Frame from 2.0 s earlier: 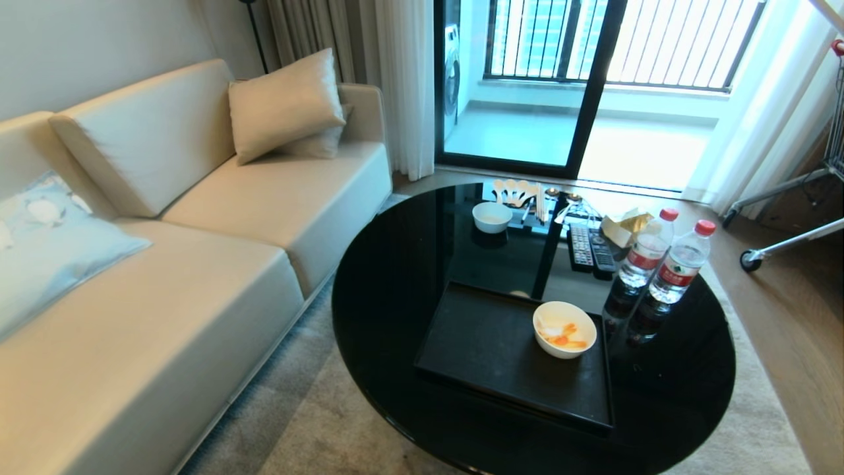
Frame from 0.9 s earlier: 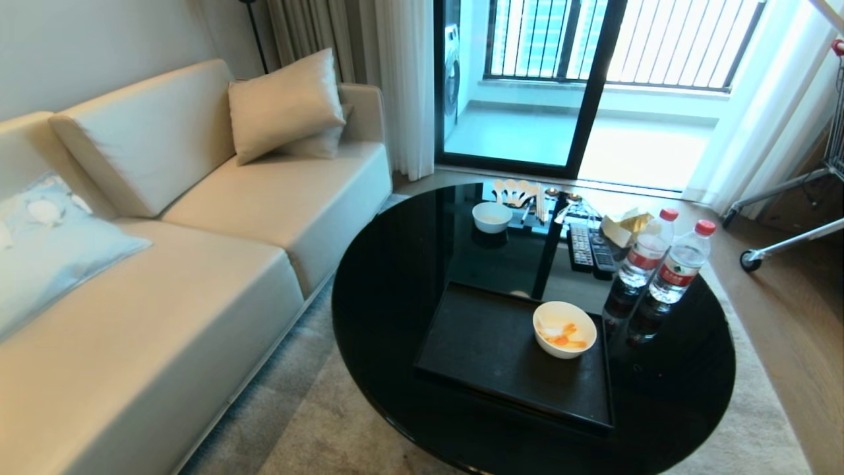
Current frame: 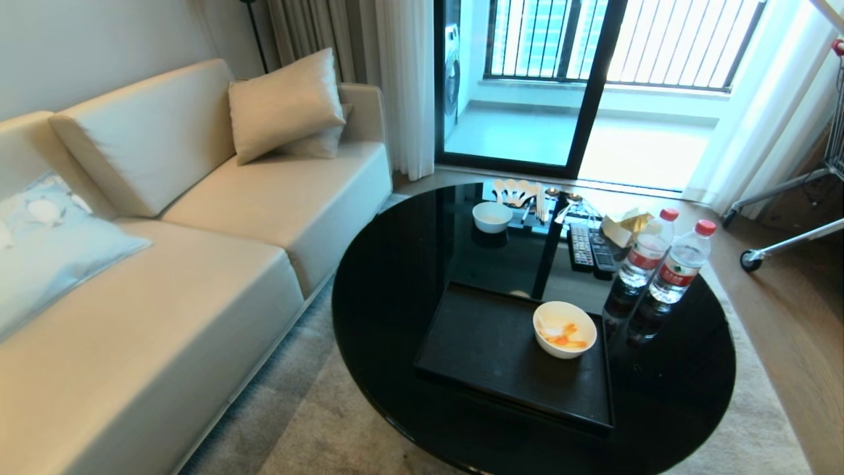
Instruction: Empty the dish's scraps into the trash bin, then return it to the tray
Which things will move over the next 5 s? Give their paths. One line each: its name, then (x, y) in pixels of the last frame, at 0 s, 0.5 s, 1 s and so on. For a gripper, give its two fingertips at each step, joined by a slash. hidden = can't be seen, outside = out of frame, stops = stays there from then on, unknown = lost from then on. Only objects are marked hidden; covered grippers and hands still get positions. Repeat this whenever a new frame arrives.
robot's right gripper: outside (778, 314)/(780, 313) (699, 331)/(700, 331) (649, 329)/(650, 330) (608, 315)/(609, 315) (584, 309)/(602, 314) (582, 312)/(624, 324) (571, 311)/(619, 326) (564, 310)/(614, 327) (563, 314)/(613, 330) (574, 319)/(598, 327)

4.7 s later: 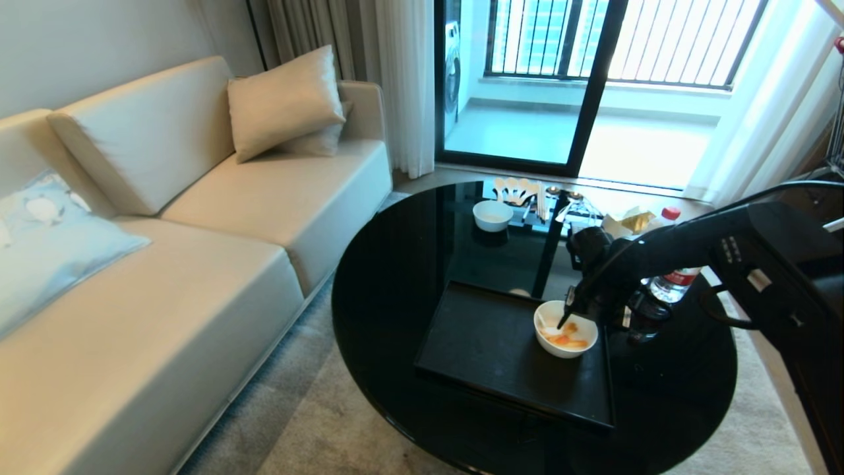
white bowl with food scraps: (564, 330) (557, 316) (562, 314) (569, 312) (575, 310) (615, 332) (655, 354) (705, 406) (729, 442) (737, 460) (740, 467)
robot's right gripper: (568, 316)/(606, 329) (584, 324)/(586, 324) (585, 326)/(586, 327) (591, 317)/(592, 317) (607, 314)/(608, 315) (640, 320)/(641, 321) (697, 366)/(698, 367) (755, 424)/(757, 424) (779, 458)/(781, 458) outside outside

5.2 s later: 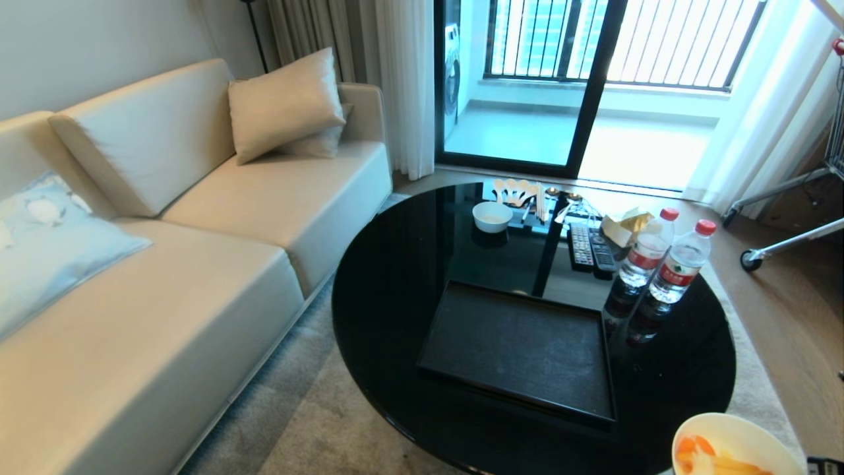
black rectangular tray: (521, 343) (521, 343) (521, 342) (517, 332) (507, 301) (502, 288) (502, 288) (502, 288) (485, 286) (382, 293) (266, 327)

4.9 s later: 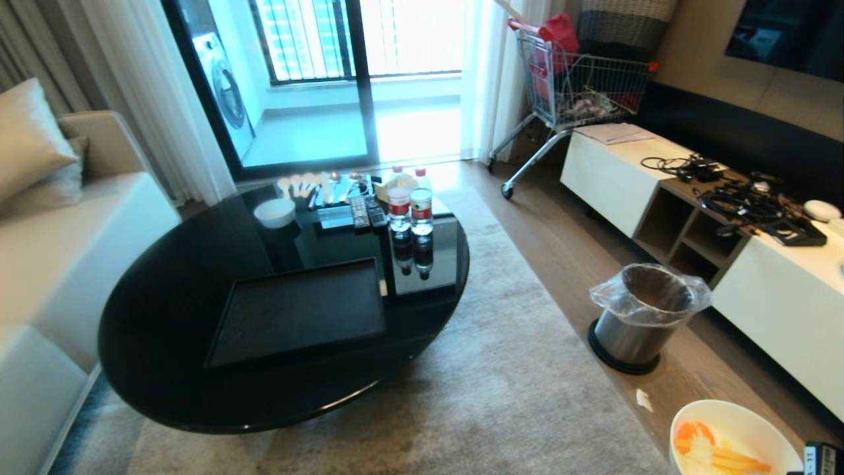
white bowl with food scraps: (738, 457) (742, 455) (745, 453) (745, 451) (744, 450) (744, 452) (741, 450) (738, 445) (737, 442) stops
black rectangular tray: (302, 311) (167, 369) (55, 426) (14, 454) (15, 454) (15, 456) (6, 462) hidden hidden hidden hidden
robot's right gripper: outside outside outside outside (796, 474)/outside outside (792, 472)/(794, 473) (790, 467)/(792, 467) stops

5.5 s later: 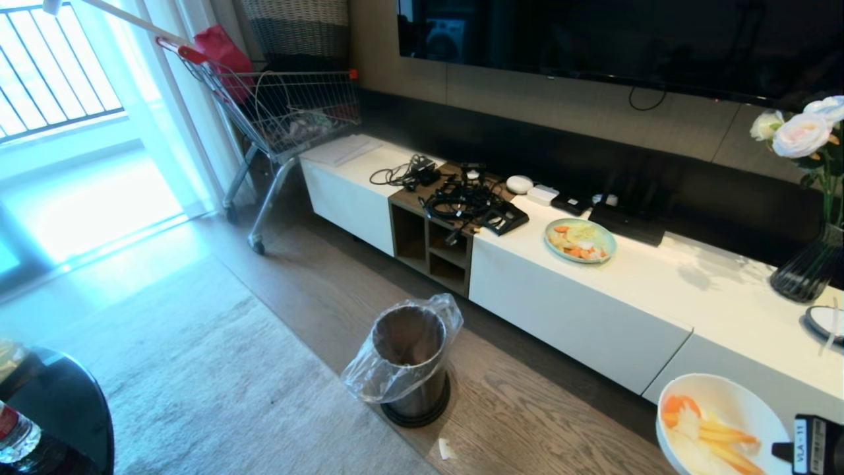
white bowl with food scraps: (724, 430) (697, 432) (686, 420) (675, 408) (663, 391) (649, 364) (632, 328) (622, 300) (619, 287) (615, 274) (595, 225)
robot's right gripper: (772, 450)/(774, 451) (743, 452)/(745, 453) (735, 455)/(737, 455) (723, 429)/(724, 429) (704, 394)/(706, 394) (694, 379)/(695, 379) (671, 338)/(673, 339) (657, 303)/(658, 303) (654, 299)/(656, 299) (655, 294)/(657, 294) (648, 240)/(650, 240)

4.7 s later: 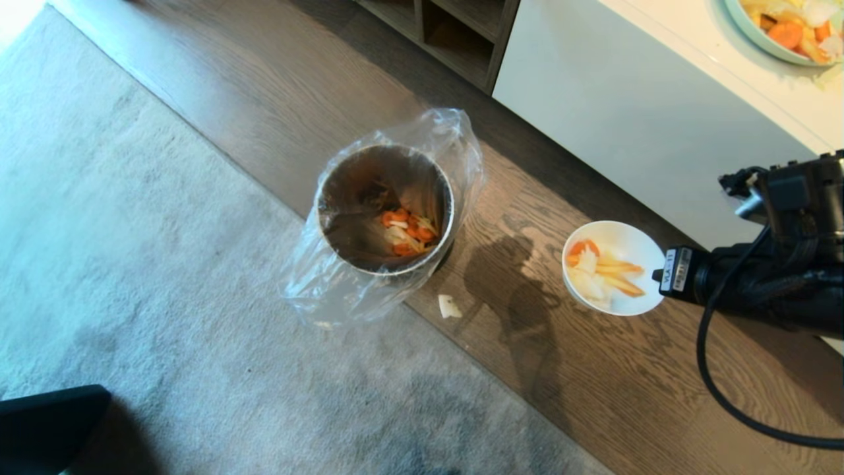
white bowl with food scraps: (613, 268) (580, 187) (487, 137) (415, 125) (387, 116) (381, 125) (375, 119) (363, 117) (357, 111) (348, 104) (339, 98)
robot's right gripper: (654, 277)/(655, 278) (634, 191)/(636, 191) (527, 135)/(529, 135) (456, 123)/(458, 123) (428, 110)/(429, 110) (420, 110)/(422, 109) (418, 98)/(419, 97) (399, 90)/(400, 89) (411, 82)/(412, 81) (401, 86)/(402, 84) (374, 68)/(375, 66)

